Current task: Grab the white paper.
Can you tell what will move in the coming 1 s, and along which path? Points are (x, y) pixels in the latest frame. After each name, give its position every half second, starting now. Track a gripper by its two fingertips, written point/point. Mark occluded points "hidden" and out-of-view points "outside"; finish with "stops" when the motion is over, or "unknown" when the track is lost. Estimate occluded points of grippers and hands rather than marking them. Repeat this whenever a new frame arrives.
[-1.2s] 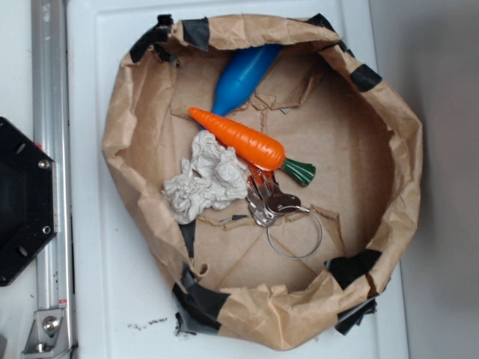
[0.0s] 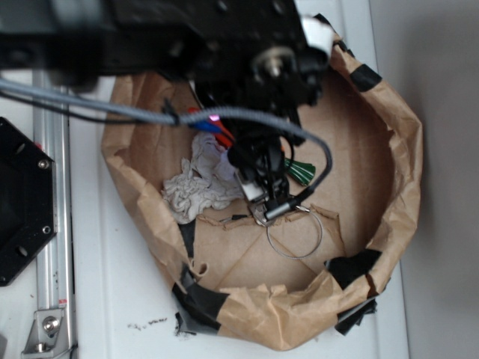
robot's right gripper: (214, 99)/(252, 166) (190, 170)/(209, 229) (222, 172)/(231, 213)

